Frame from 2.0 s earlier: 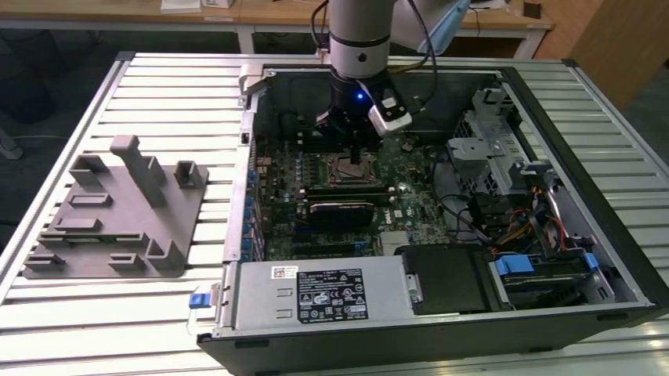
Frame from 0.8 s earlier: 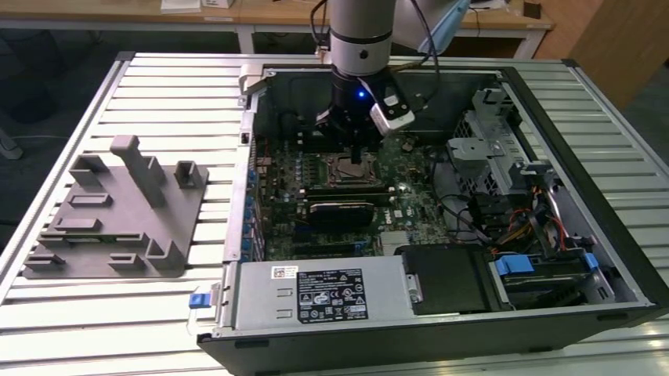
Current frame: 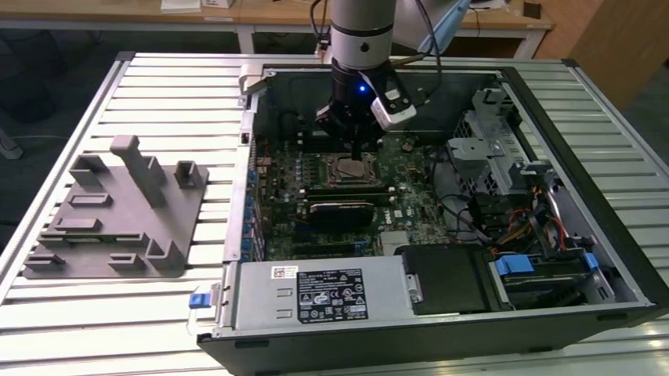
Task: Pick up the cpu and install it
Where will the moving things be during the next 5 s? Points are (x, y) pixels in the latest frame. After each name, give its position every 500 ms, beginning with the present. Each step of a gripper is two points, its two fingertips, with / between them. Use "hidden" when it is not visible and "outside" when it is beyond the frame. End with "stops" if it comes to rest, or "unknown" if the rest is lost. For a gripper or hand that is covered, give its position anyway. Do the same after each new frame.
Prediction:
gripper: (355, 157)/(355, 157) (355, 157)/(355, 157) (355, 157)/(355, 157) (356, 160)/(355, 160) (356, 163)/(356, 163) (357, 167)/(356, 167) (357, 170)/(357, 170) (357, 171)/(356, 171) (354, 172)/(354, 172) stops

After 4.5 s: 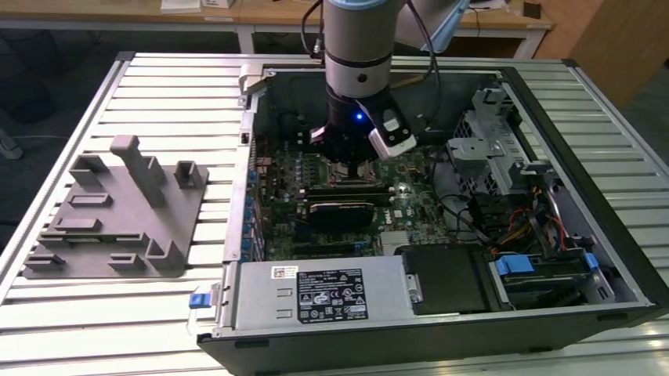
gripper: (351, 174)/(351, 174) (351, 174)/(351, 174) (351, 175)/(350, 175) (349, 176)/(348, 176) (345, 178)/(345, 178) (342, 179)/(342, 179) (340, 181)/(340, 181) (338, 182)/(337, 182) (336, 182)/(336, 182) stops

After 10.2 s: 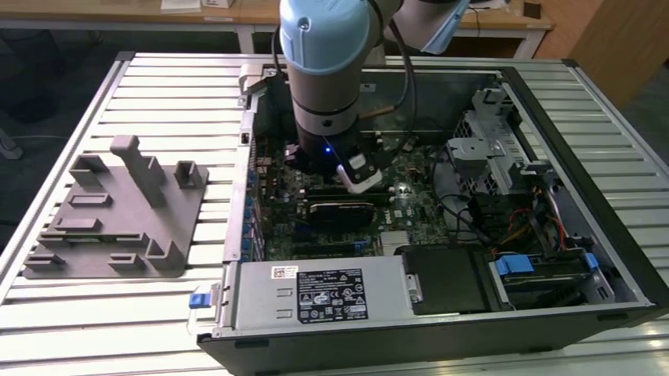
gripper: (327, 180)/(327, 180) (328, 177)/(327, 177) (328, 172)/(327, 172) (328, 168)/(328, 168) (328, 164)/(328, 164) (328, 161)/(328, 161) (331, 163)/(331, 163) (337, 164)/(336, 164) (342, 165)/(341, 165) stops

